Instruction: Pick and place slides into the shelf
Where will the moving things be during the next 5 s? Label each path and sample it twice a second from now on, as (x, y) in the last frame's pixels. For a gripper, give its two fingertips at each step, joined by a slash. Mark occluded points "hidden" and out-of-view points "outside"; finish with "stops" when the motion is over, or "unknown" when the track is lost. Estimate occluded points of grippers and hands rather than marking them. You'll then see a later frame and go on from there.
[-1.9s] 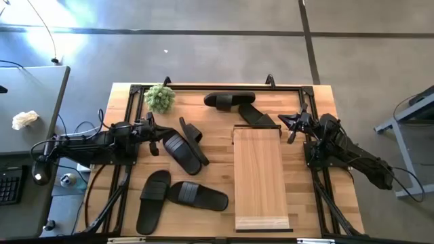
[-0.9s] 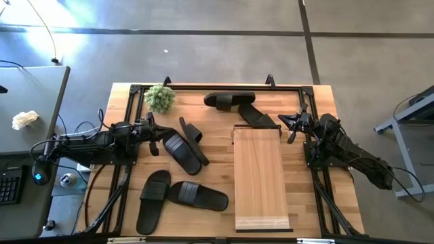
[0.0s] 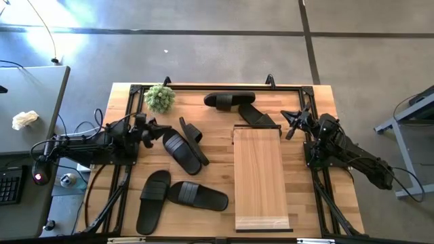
robot's left gripper: (172, 127)/(172, 127) (171, 125)/(171, 125) (170, 123)/(170, 123) (167, 119)/(167, 119) (167, 119)/(167, 119) (168, 120)/(168, 120) (169, 123)/(169, 123) (171, 124)/(171, 124) (172, 127)/(172, 127) (172, 127)/(172, 127) (171, 111)/(171, 111)
robot's right gripper: (281, 111)/(281, 111) (282, 110)/(282, 110) (287, 102)/(287, 102) (301, 92)/(301, 92) (298, 93)/(298, 93) (260, 84)/(260, 84) (238, 89)/(239, 89) (220, 98)/(224, 98) (231, 100)/(236, 99) (229, 102)/(234, 101) (226, 94)/(229, 94)

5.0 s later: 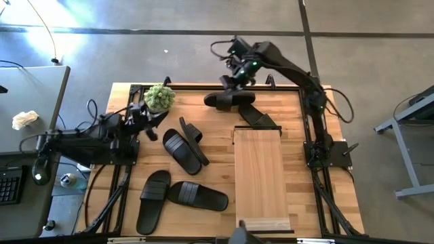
black slide sandal: (229, 100) (229, 100) (229, 100) (229, 100) (229, 100) (230, 98) (229, 87) (226, 75) (225, 79) (224, 82) (224, 84)
robot's left gripper: (171, 111)/(171, 111) (202, 102)/(203, 104) (207, 90)/(210, 98) (207, 92)/(210, 101) (207, 94)/(210, 103) (210, 99)/(210, 100) (205, 84)/(206, 85) (198, 73)/(199, 75) (197, 79)/(197, 80) stops
robot's right gripper: (226, 94)/(229, 94) (258, 85)/(261, 82) (271, 83)/(273, 78) (272, 83)/(274, 78) (272, 83)/(274, 78) (272, 82)/(274, 78) (274, 80)/(275, 74) (267, 78)/(268, 71) (255, 89)/(255, 78) (249, 83)/(251, 72) (249, 87)/(251, 75)

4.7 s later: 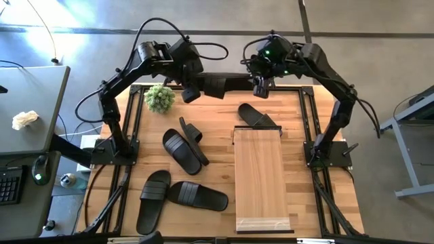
black slide sandal: (224, 83) (224, 85) (224, 86) (236, 66) (254, 41) (262, 38) (287, 41) (293, 37) (275, 35) (269, 37) (267, 39)
robot's left gripper: (196, 82)/(197, 83) (197, 83)/(197, 84) (197, 84)/(199, 88) (187, 68)/(192, 75) (220, 70)/(222, 77) (235, 73)/(237, 80) (244, 70)/(246, 77) (247, 72)/(249, 75) (246, 74)/(250, 77) stops
robot's right gripper: (249, 81)/(251, 69) (246, 88)/(248, 77) (246, 85)/(246, 83) (260, 71)/(261, 69) (272, 59)/(273, 57) (272, 59)/(273, 57) (282, 66)/(282, 65) (279, 63)/(279, 62) (260, 63)/(260, 63) (258, 65)/(257, 64) (255, 67)/(255, 67)

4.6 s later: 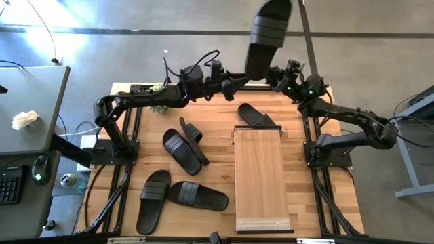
black slide sandal: (268, 37) (266, 40) (265, 42) (257, 51) (240, 71) (229, 93) (222, 105) (212, 116) (203, 130) (195, 148) (210, 153)
robot's left gripper: (248, 76)/(251, 80) (248, 74)/(250, 77) (247, 72)/(248, 73) (243, 73)/(244, 74) (214, 80)/(215, 81) (198, 108)/(198, 109) (197, 107)/(198, 109) (194, 110)/(195, 111) (172, 126)/(173, 127) (171, 142)/(172, 143) (187, 146)/(188, 148)
robot's right gripper: (257, 65)/(257, 65) (255, 68)/(254, 68) (254, 69)/(254, 68) (255, 73)/(254, 71) (266, 82)/(266, 78) (271, 95)/(271, 91) (263, 93)/(262, 89) (260, 97)/(259, 92) (263, 95)/(263, 91) stops

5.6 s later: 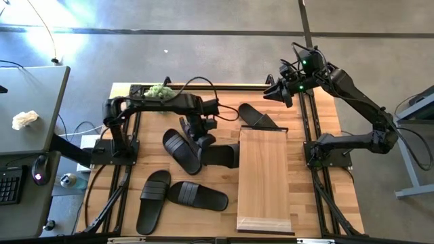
black slide sandal: (228, 155) (239, 154) (244, 154) (247, 153) (252, 149) stops
robot's left gripper: (205, 151)/(206, 152) (217, 150)/(218, 151) (225, 151)/(226, 152) (226, 151)/(227, 152) (229, 144)/(231, 147) (226, 138)/(230, 143) (225, 137)/(229, 142) (213, 130)/(217, 136) (217, 138)/(216, 148) (219, 147)/(218, 150) (224, 149)/(224, 150)
robot's right gripper: (264, 97)/(264, 94) (283, 114)/(285, 111) (304, 136)/(306, 134) (296, 149)/(296, 149) (289, 152)/(289, 152) stops

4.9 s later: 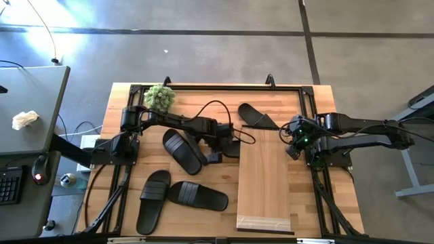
robot's left gripper: (222, 149)/(222, 150) (229, 148)/(229, 148) (226, 150)/(226, 150) (222, 140)/(222, 140) (233, 109)/(233, 109) (228, 87)/(228, 87) (230, 97)/(231, 97) (232, 101)/(235, 101) (233, 103)/(235, 103) stops
robot's right gripper: (286, 152)/(286, 152) (285, 151)/(285, 151) (286, 151)/(286, 151) (298, 143)/(298, 143) (302, 138)/(302, 138) (302, 136)/(302, 136) (298, 135)/(303, 136) (293, 136)/(299, 137) (294, 118)/(299, 121) (279, 110)/(284, 113) (280, 120)/(286, 122)

